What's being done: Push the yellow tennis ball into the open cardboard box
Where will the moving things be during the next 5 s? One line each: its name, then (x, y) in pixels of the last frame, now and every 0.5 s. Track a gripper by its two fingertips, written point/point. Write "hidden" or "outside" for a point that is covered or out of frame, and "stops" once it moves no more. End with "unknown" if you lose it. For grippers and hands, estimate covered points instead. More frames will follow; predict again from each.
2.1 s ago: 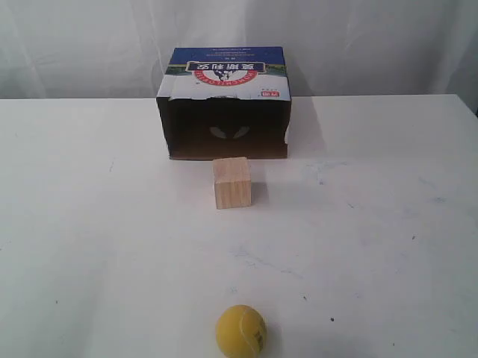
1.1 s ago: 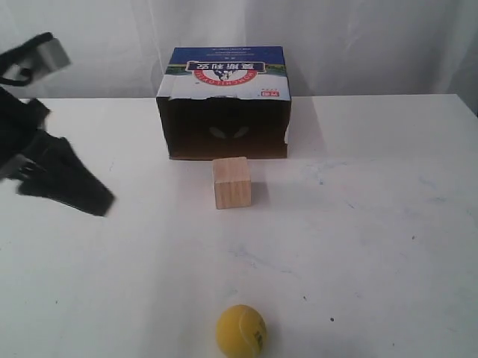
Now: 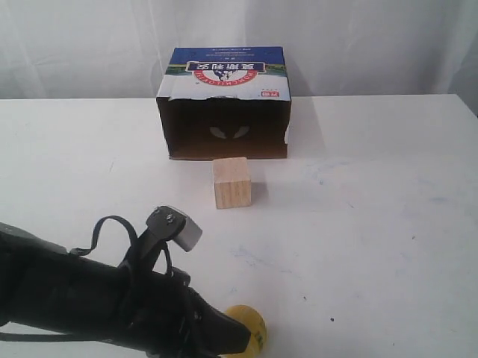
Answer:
yellow tennis ball: (241, 332) (242, 331) (236, 324) (202, 297) (223, 321) (235, 341) (231, 334) (221, 321) (206, 301) (194, 291) (187, 274)
robot's left gripper: (241, 339)/(243, 341) (233, 353)/(236, 355) (225, 340)/(228, 342) (178, 293)/(181, 294) (249, 257)/(251, 259) (251, 343)/(253, 346) (244, 336)/(246, 339) (225, 294)/(226, 297) (194, 250)/(196, 252) (217, 249)/(219, 251) (181, 281)/(183, 284)

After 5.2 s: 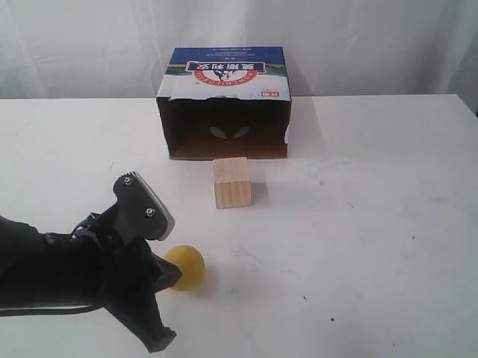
yellow tennis ball: (184, 268) (191, 243) (195, 234) (193, 226) (181, 223) (174, 221) (184, 213) (184, 211) (179, 208) (166, 203) (166, 198)
robot's left gripper: (174, 272)/(176, 275) (175, 221)/(178, 223) (183, 237)/(186, 238) (181, 236)/(183, 237) (153, 236)/(156, 237) (145, 152)/(147, 153) (186, 192)/(189, 193) (189, 189)/(192, 191) (182, 183)/(184, 184) (149, 182)/(151, 183) (153, 175)/(156, 176)

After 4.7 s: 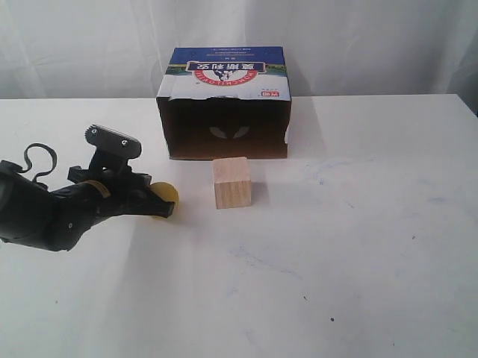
yellow tennis ball: (161, 201) (169, 196) (179, 185) (188, 171) (192, 166) stops
robot's left gripper: (149, 180)/(152, 181) (154, 170)/(157, 171) (154, 152)/(157, 152) (193, 144)/(195, 144) (193, 143)/(195, 143) (194, 139)/(196, 139) (197, 128)/(199, 128) (198, 125)/(200, 126) (167, 145)/(169, 146) (177, 201)/(179, 202) (187, 191)/(189, 192)

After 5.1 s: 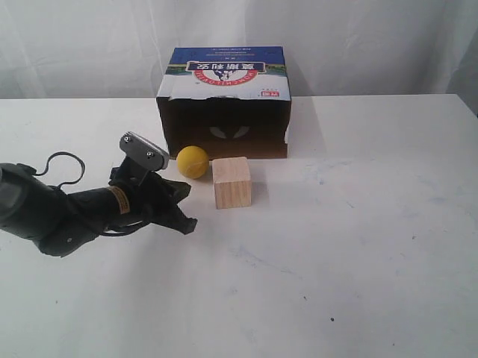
yellow tennis ball: (193, 163) (193, 163) (209, 130) (219, 106) (220, 115) (209, 131) (205, 137) (206, 139) (203, 131) (201, 118) (204, 104)
robot's left gripper: (187, 190)/(189, 191) (185, 193)/(187, 193) (192, 120)/(194, 120) (171, 118)/(173, 119) (117, 214)/(119, 214) outside outside outside outside outside outside

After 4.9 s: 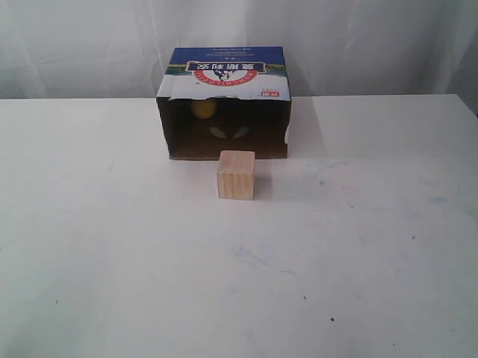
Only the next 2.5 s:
yellow tennis ball: (203, 106) (206, 95) (197, 102) (202, 113) stops

